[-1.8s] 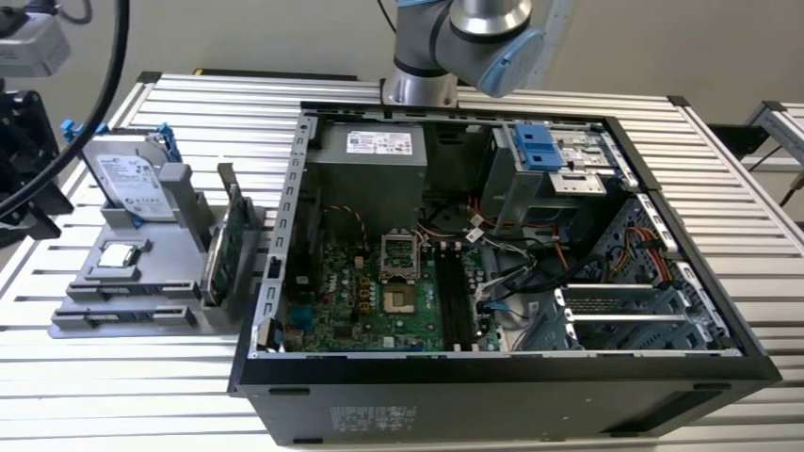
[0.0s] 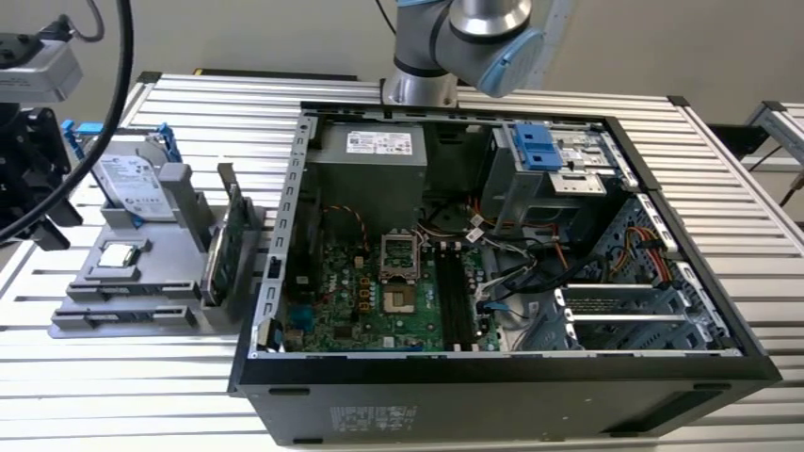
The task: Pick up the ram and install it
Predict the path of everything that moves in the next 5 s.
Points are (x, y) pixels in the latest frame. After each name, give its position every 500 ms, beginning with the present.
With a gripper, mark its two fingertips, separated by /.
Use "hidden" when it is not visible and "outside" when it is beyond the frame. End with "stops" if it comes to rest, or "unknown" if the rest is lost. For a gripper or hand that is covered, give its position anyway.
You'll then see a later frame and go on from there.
gripper: (33, 269)/(73, 196) (36, 272)/(76, 200) (40, 275)/(78, 203) (43, 278)/(81, 206) (46, 282)/(84, 210) (49, 286)/(86, 214) (52, 290)/(88, 218) (55, 293)/(91, 222) (58, 297)/(93, 226) (61, 299)/(95, 228) (63, 301)/(97, 231)

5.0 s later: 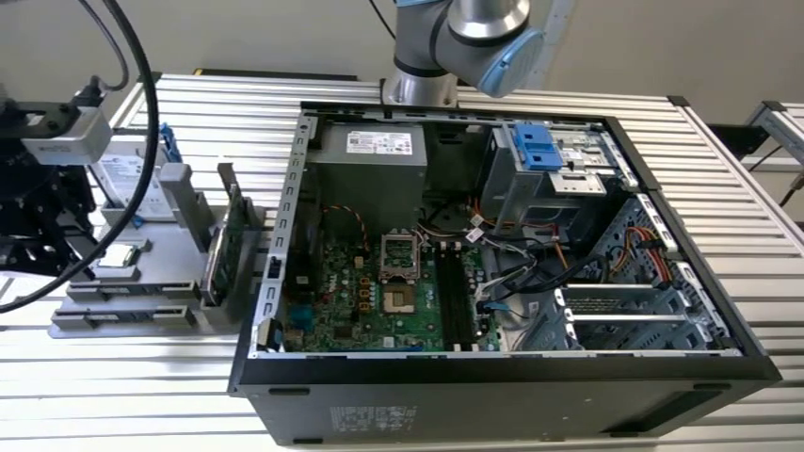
gripper: (63, 301)/(97, 231) (66, 304)/(99, 234) (68, 307)/(101, 237) (70, 309)/(102, 239) (72, 312)/(104, 242) (73, 314)/(105, 244) (75, 317)/(106, 247) (77, 319)/(107, 249) (79, 321)/(109, 252) stops

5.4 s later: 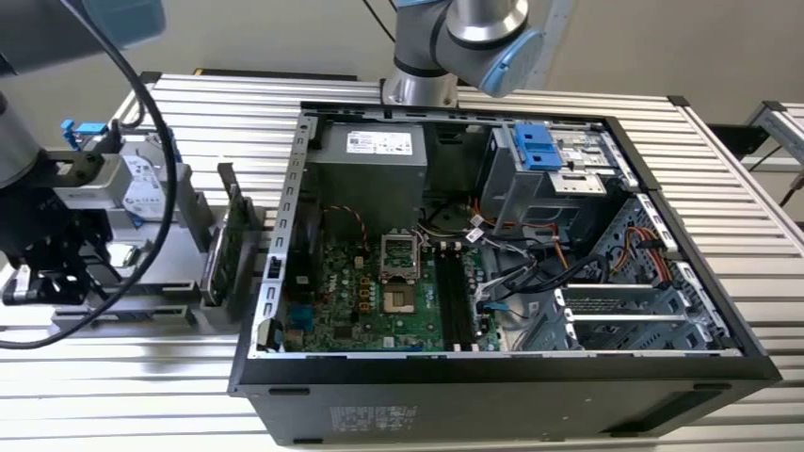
gripper: (84, 327)/(113, 257) (85, 329)/(114, 260) (86, 332)/(115, 262) (88, 334)/(116, 265) (90, 337)/(118, 268) (92, 339)/(119, 270) (94, 341)/(121, 272) (97, 343)/(123, 275) (99, 345)/(125, 277) stops

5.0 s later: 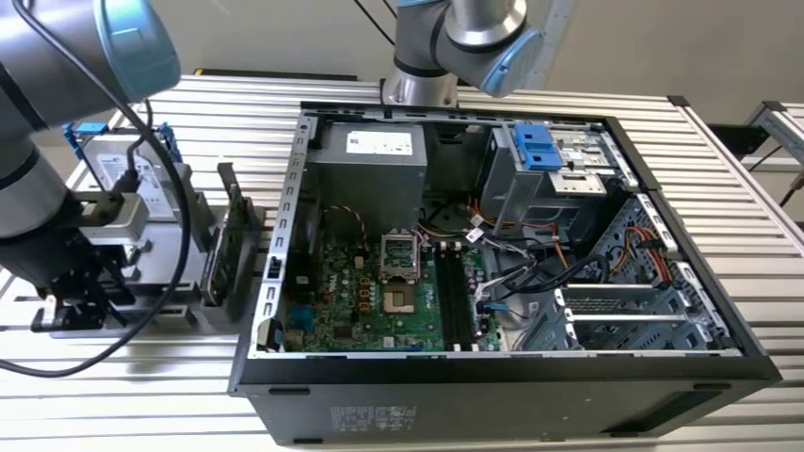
gripper: (102, 348)/(127, 280) (103, 349)/(128, 282) (104, 350)/(129, 282) (104, 350)/(129, 282) (104, 350)/(129, 282) (122, 320)/(122, 320) stops

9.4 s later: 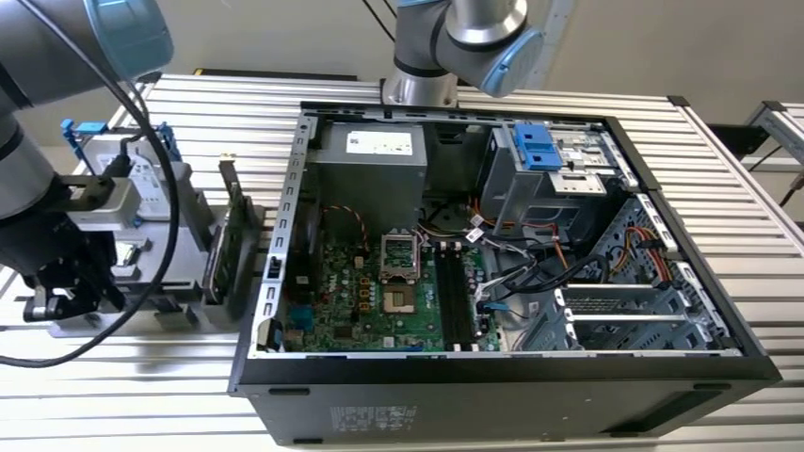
RAM stick: (114, 305) (113, 304) (111, 302) (110, 301) (108, 299) (107, 298) (105, 296) (103, 294) (102, 291) stops
gripper: (113, 310)/(113, 310) (112, 308)/(112, 308) (111, 307)/(111, 307) (110, 306)/(110, 306) (108, 304)/(108, 304) (106, 302)/(106, 302) (105, 300)/(105, 300) (103, 298)/(103, 298) (101, 297)/(101, 297) stops

